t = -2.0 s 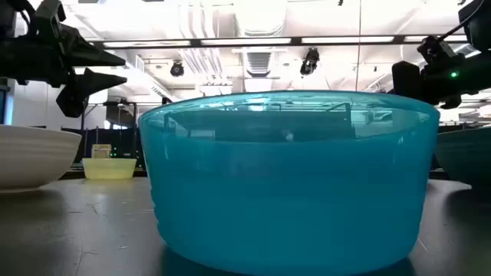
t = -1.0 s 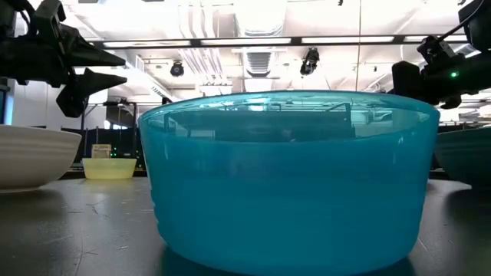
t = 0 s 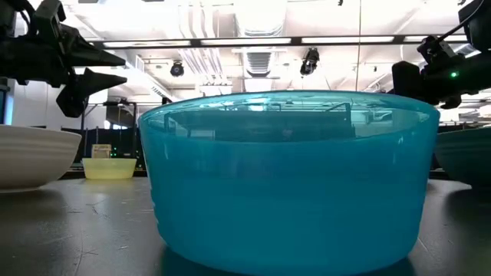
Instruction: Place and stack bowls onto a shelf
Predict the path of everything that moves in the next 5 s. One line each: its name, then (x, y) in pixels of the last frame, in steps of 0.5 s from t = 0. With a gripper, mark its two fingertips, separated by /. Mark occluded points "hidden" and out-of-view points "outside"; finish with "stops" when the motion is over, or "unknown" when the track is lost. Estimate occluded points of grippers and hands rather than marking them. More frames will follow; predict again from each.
left gripper: (127, 80)/(125, 62) (127, 80)/(125, 62) (127, 80)/(125, 62) (127, 80)/(125, 62) (127, 80)/(125, 62) (127, 80)/(125, 62) (127, 79)/(125, 62) (126, 77)/(126, 61) (126, 75)/(127, 60) (124, 61)/(125, 46) (121, 47)/(122, 33)
right gripper: (381, 100)/(378, 97) (381, 100)/(378, 97) (380, 100)/(377, 97) (378, 98)/(376, 95) (377, 97)/(376, 94) (377, 96)/(375, 94) (377, 95)/(375, 93) (376, 93)/(375, 91) (375, 90)/(374, 88) (381, 85)/(378, 81) (386, 79)/(383, 74)

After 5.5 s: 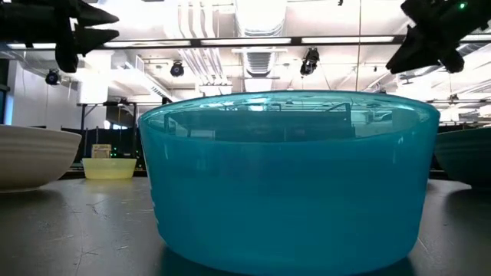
black wire shelf: (258, 144) (258, 144) (258, 144) (258, 144) (261, 144) (264, 142) (260, 142) (254, 143) (248, 144) stops
left gripper: (119, 33)/(119, 19) (115, 22)/(116, 6) (110, 19)/(112, 5) (108, 21)/(109, 7) (106, 21)/(107, 9) stops
right gripper: (392, 73)/(387, 67) (398, 77)/(391, 71) (398, 90)/(390, 88) (396, 112)/(391, 109) (392, 129)/(388, 126) (376, 132)/(372, 129) (366, 133)/(362, 130) (384, 143)/(377, 140) (402, 154)/(393, 150) (407, 158)/(396, 154) (407, 160)/(399, 157)

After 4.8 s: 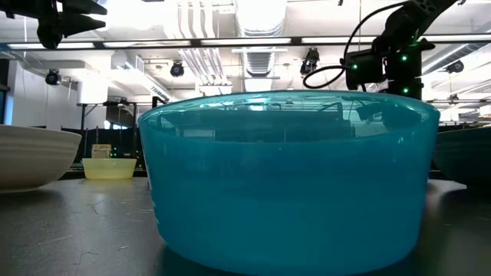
red bowl: hidden (412, 163) (405, 138) (381, 102) (353, 91) (324, 81) (310, 81) (306, 88) (301, 95) (297, 97) (297, 97)
right gripper: (409, 160)/(396, 156) (408, 158)/(403, 156) (402, 134)/(399, 131) (379, 97)/(377, 94) (349, 87)/(348, 84) (320, 77)/(320, 74) (306, 78)/(307, 75) (303, 85)/(304, 83) (300, 92)/(301, 90) (300, 95)/(301, 92) (301, 88)/(305, 83)

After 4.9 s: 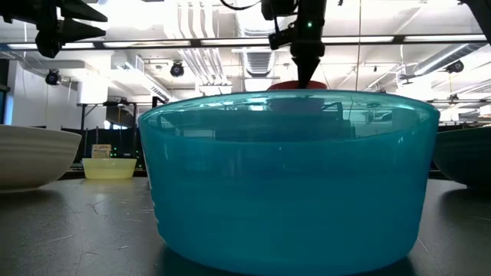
white ribbed bowl: (21, 157) (21, 157) (21, 157) (21, 157) (21, 157) (21, 157) (21, 157) (50, 138) (86, 114) (135, 80) (187, 49)
left gripper: (106, 33)/(107, 20) (112, 38)/(114, 24) (118, 57)/(121, 40) (99, 84)/(103, 69) (61, 101)/(66, 98) (33, 120)/(40, 117) (6, 139)/(14, 136) (16, 124)/(25, 121) (35, 101)/(44, 97) (79, 70)/(86, 65) (134, 44)/(140, 38)
right gripper: (301, 93)/(303, 88) (297, 67)/(304, 63) (294, 49)/(296, 46) (301, 43)/(299, 40) (315, 34)/(310, 29) (314, 33)/(311, 29) (314, 32)/(311, 28) (313, 31)/(314, 27) (312, 30)/(318, 25) outside outside

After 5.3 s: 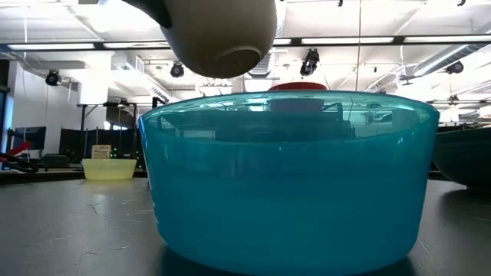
white ribbed bowl: (218, 31) (232, 22) (242, 14) (247, 11) (253, 8) (275, 11) (278, 9) (284, 48) (295, 60) (304, 72) (301, 77)
left gripper: (167, 28)/(172, 21) (180, 12)/(184, 6) (186, 3)/(191, 0) outside outside (217, 5)/(220, 0) outside outside outside outside outside
right gripper: outside outside outside outside outside outside outside (311, 38)/(309, 33) (305, 54)/(305, 49) (305, 67)/(305, 63) (300, 71)/(302, 67)

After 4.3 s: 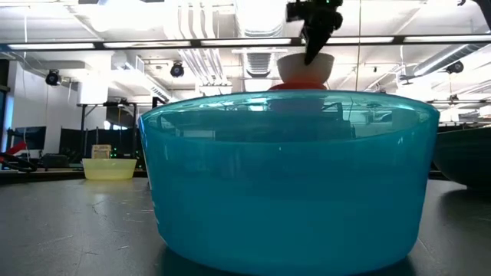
white ribbed bowl: (305, 71) (302, 75) (299, 78) stops
right gripper: (307, 65)/(307, 61) (302, 69)/(303, 66) (298, 72)/(304, 68) (295, 68)/(307, 63) (298, 59)/(307, 54) (307, 52)/(313, 48) (310, 50)/(315, 46) (309, 48)/(314, 44) (307, 45)/(312, 42) (307, 48)/(311, 44) (309, 52)/(314, 48)

